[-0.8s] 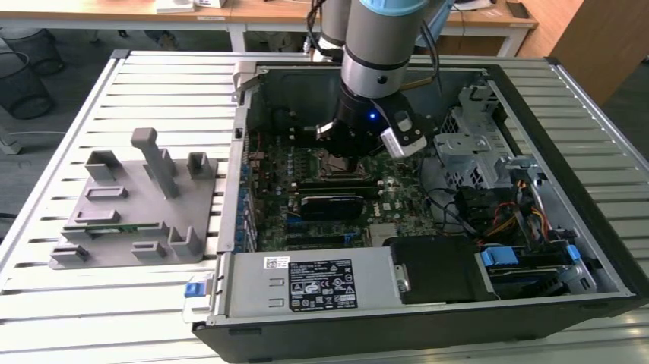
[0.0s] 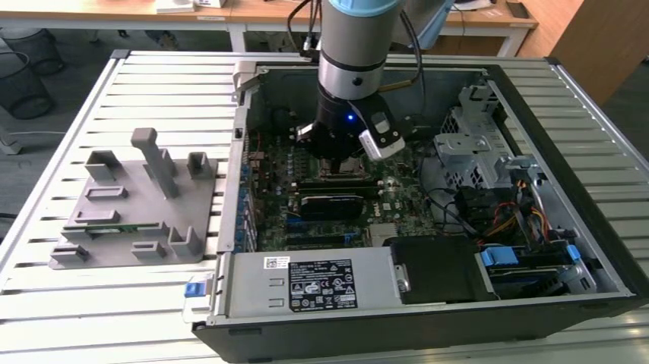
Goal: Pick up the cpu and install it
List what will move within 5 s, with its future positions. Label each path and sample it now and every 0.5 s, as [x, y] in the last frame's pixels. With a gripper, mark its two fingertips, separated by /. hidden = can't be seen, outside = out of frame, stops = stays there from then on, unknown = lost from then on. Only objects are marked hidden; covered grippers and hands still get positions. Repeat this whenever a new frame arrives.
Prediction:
gripper: [334, 173]/[333, 173] [332, 175]/[332, 175] [331, 178]/[330, 178] [329, 180]/[329, 180] [328, 182]/[328, 182] [325, 182]/[325, 182] stops

